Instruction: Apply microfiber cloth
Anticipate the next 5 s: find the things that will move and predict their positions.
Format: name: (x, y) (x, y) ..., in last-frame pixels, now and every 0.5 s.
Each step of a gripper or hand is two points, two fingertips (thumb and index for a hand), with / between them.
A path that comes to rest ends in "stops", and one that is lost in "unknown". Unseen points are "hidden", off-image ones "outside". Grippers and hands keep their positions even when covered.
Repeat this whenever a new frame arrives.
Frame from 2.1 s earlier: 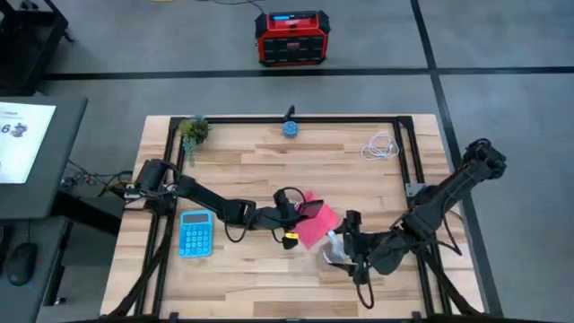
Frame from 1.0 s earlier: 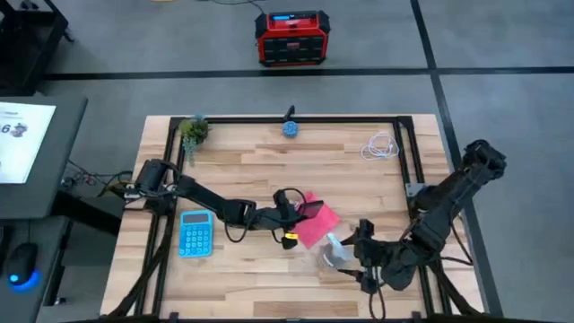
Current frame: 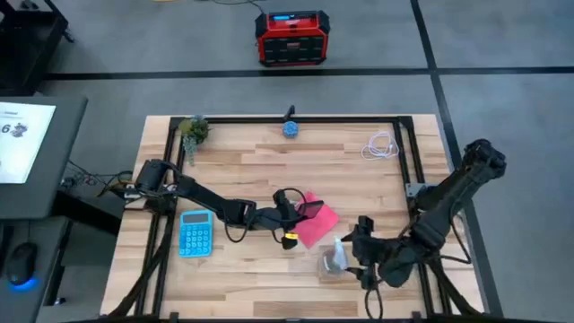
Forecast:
black smartphone: (309, 210) (310, 212) (310, 213) (310, 213) (310, 213) (310, 213) (311, 214) (318, 215) (328, 213) (329, 210) (329, 207)
left gripper: (309, 214)/(307, 207) (310, 217)/(307, 210) (310, 218)/(308, 211) (310, 218)/(308, 211) (310, 218)/(308, 211) (310, 218)/(308, 211) (311, 219)/(309, 212) (320, 221)/(318, 213) (330, 219)/(329, 211) (329, 216)/(328, 208) (328, 213)/(328, 205)
right gripper: (340, 240)/(343, 269) (335, 243)/(334, 272) (335, 237)/(331, 265) (336, 234)/(333, 261) (337, 234)/(336, 262) (339, 233)/(339, 263) (338, 236)/(334, 265) (338, 238)/(335, 266) (338, 240)/(335, 266) (337, 244)/(337, 264) (336, 249)/(339, 262)

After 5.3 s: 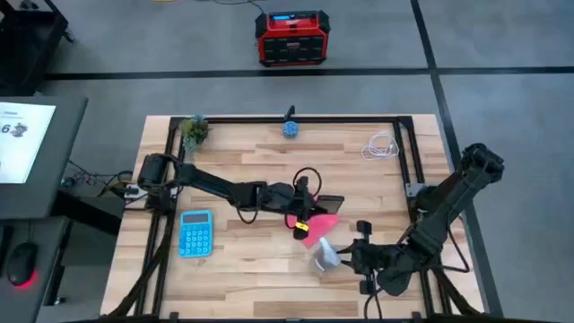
black smartphone: (329, 205) (316, 210) (310, 211) (310, 212) (310, 213) (310, 213) (314, 218) (313, 218) (310, 216) (300, 210) (291, 211)
pink microfiber cloth: (313, 221) (313, 221) (313, 221) (313, 221) (313, 221) (313, 221) (313, 221) (313, 220) (312, 219) (301, 212) (289, 209)
clear spray bottle: (326, 257) (326, 257) (326, 257) (328, 256) (339, 248) (350, 239) (370, 241) (377, 248) (378, 253) hidden (381, 254)
left gripper: (327, 211)/(327, 203) (313, 216)/(312, 208) (308, 216)/(306, 209) (308, 217)/(306, 210) (308, 218)/(306, 211) (308, 220)/(306, 212) (312, 224)/(310, 217) (311, 224)/(309, 217) (309, 222)/(307, 215) (301, 216)/(300, 209) (292, 217)/(290, 210)
right gripper: (335, 252)/(340, 261) (343, 266)/(343, 275) (331, 275)/(331, 287) (340, 252)/(337, 275) (347, 241)/(342, 261) (353, 231)/(347, 246) (374, 230)/(367, 243) (381, 232)/(375, 247) (374, 233)/(369, 250) (332, 227)/(330, 243) (316, 221)/(318, 236)

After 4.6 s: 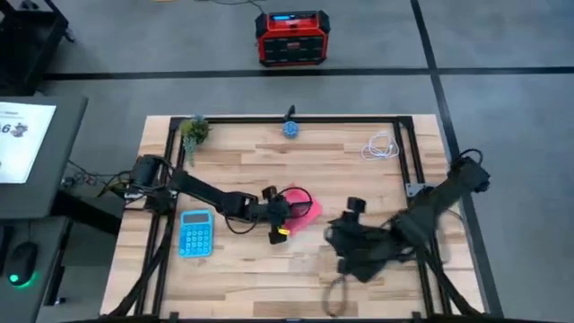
black smartphone: (297, 210) (290, 212) (284, 215) (281, 217) (276, 217) (276, 214) (280, 210) (282, 209) (279, 208) (264, 206) (254, 204)
pink microfiber cloth: (297, 211) (287, 209) (283, 212) (281, 213) (280, 214) (279, 214) (280, 215) (281, 217) (280, 219) (278, 218) (274, 220)
left gripper: (298, 215)/(296, 208) (291, 217)/(289, 210) (286, 220)/(284, 213) (283, 222)/(281, 215) (278, 222)/(276, 215) (277, 218)/(275, 210) (280, 213)/(277, 206) (281, 213)/(278, 206) (278, 212)/(274, 205) (262, 213)/(259, 208) (252, 214)/(250, 209)
right gripper: (326, 223)/(325, 239) (313, 221)/(317, 235) (289, 203)/(289, 218) (288, 206)/(288, 221) (286, 207)/(286, 221) (291, 207)/(290, 222) (298, 214)/(295, 228) (301, 228)/(299, 240) (299, 233)/(297, 246) (285, 215)/(278, 233) (277, 209)/(271, 225)

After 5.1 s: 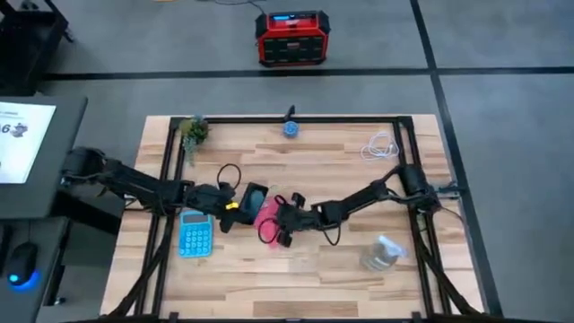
black smartphone: (252, 204) (257, 208) (276, 214) (279, 214) (279, 214) (279, 214) (280, 214) (283, 217) (286, 221) stops
pink microfiber cloth: (274, 221) (281, 218) (277, 220) (281, 210) (283, 208) (285, 205) (282, 218) (284, 216) (291, 212) (298, 217) (294, 229)
left gripper: (250, 214)/(248, 209) (257, 222)/(256, 217) (272, 228)/(271, 223) (275, 230)/(274, 224) (275, 230)/(275, 224) (276, 230)/(275, 224) (277, 229)/(276, 224) (282, 229)/(281, 223) (285, 232)/(284, 227) (284, 238)/(283, 232) (283, 238)/(282, 232)
right gripper: (276, 208)/(270, 223) (285, 214)/(283, 218) (280, 222)/(278, 225) (284, 209)/(281, 212) (287, 207)/(284, 210) (290, 205)/(287, 209) (285, 219)/(282, 223) (285, 216)/(282, 219) (292, 210)/(289, 214) (301, 216)/(298, 219) (297, 229)/(294, 233)

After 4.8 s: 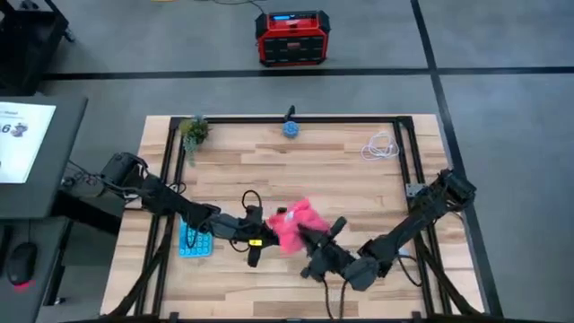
black smartphone: (286, 225) (285, 225) (286, 226) (286, 226) (286, 226) (286, 225) (286, 224) (282, 224) (278, 224) (277, 229) (276, 231)
pink microfiber cloth: (298, 225) (289, 234) (287, 236) (286, 225) (286, 218) (288, 221) (291, 239) (292, 242) (293, 245) (297, 247) (299, 248)
left gripper: (283, 238)/(283, 232) (283, 237)/(282, 232) (283, 237)/(282, 232) (283, 238)/(282, 232) (283, 237)/(283, 232) (284, 237)/(283, 231) (283, 235)/(283, 230) (279, 235)/(278, 230) (274, 234)/(274, 230) (273, 238)/(272, 233) (272, 240)/(271, 236)
right gripper: (300, 226)/(298, 230) (291, 234)/(289, 237) (291, 235)/(288, 239) (290, 225)/(287, 229) (290, 218)/(287, 221) (292, 221)/(290, 224) (293, 238)/(291, 242) (295, 235)/(293, 243) (297, 232)/(295, 244) (291, 223)/(289, 237) (283, 219)/(282, 231)

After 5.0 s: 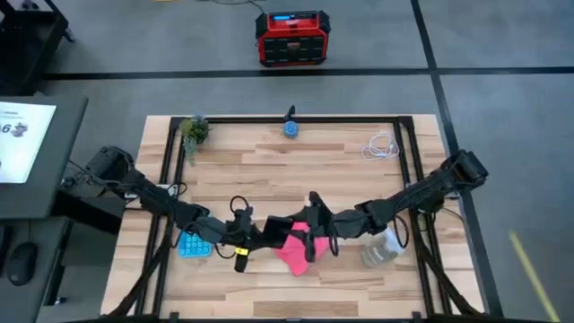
black smartphone: (276, 231) (285, 223) (295, 230) (300, 232) (300, 231) (299, 227) (298, 221) (298, 221) (298, 224) (298, 226) (279, 228)
pink microfiber cloth: (299, 248) (299, 248) (299, 248) (299, 248) (301, 248) (303, 245) (305, 240) (304, 240) (296, 240) (276, 234) (269, 232)
yellow tape measure: (539, 285) (518, 261) (446, 148) (374, 73) (291, 41) (203, 22) (160, 1) hidden hidden hidden hidden
left gripper: (272, 240)/(271, 236) (270, 246)/(271, 234) (272, 253)/(271, 240) (283, 255)/(281, 241) (298, 248)/(295, 236) (307, 241)/(304, 232) (306, 234)/(302, 231) (305, 235)/(301, 231) (295, 239)/(292, 235) (274, 239)/(272, 235) (253, 230)/(250, 227)
right gripper: (283, 219)/(282, 231) (289, 219)/(288, 223) (298, 225)/(297, 229) (302, 227)/(300, 231) (301, 226)/(300, 230) (300, 222)/(299, 226) (300, 216)/(298, 221) (300, 216)/(298, 221) (300, 219)/(298, 223) (299, 221)/(297, 225) (280, 223)/(279, 227)
human hand: outside (565, 297)/(555, 308) (500, 152)/(492, 164) (425, 65)/(419, 76) (336, 32)/(331, 44) (252, 13)/(246, 23) (173, 0)/(168, 4) outside outside outside outside

